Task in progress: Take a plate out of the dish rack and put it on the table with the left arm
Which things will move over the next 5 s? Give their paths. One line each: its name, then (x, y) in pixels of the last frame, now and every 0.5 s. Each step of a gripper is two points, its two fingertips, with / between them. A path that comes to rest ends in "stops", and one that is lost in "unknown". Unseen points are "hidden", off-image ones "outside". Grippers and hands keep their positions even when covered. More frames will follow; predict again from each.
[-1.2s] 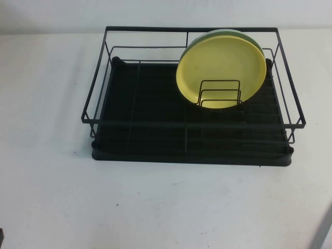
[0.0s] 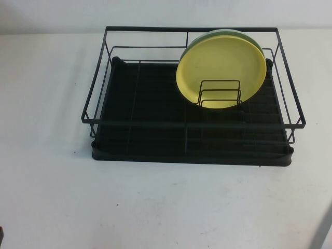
yellow plate: (221, 72) (221, 72) (221, 72) (221, 72) (221, 72) (221, 72) (221, 72) (221, 72) (222, 72) (228, 64) (253, 0)
robot's left gripper: outside outside outside (50, 125)/(50, 125) (116, 35)/(127, 56) (192, 28)/(203, 44) (217, 33)/(226, 49) (211, 34)/(221, 49) (208, 42)/(218, 54) (215, 35)/(217, 38) outside

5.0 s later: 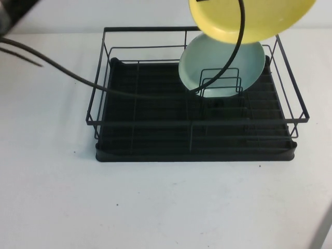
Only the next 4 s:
yellow plate: (253, 0) (219, 90) (185, 179) (180, 196) (177, 200) stops
robot's left gripper: outside (184, 54)/(187, 55) (155, 170)/(158, 170) (152, 166)/(157, 168) (117, 154)/(124, 158) (75, 134)/(76, 134) (58, 186)/(58, 186) (37, 176)/(37, 176) (12, 192)/(12, 192)

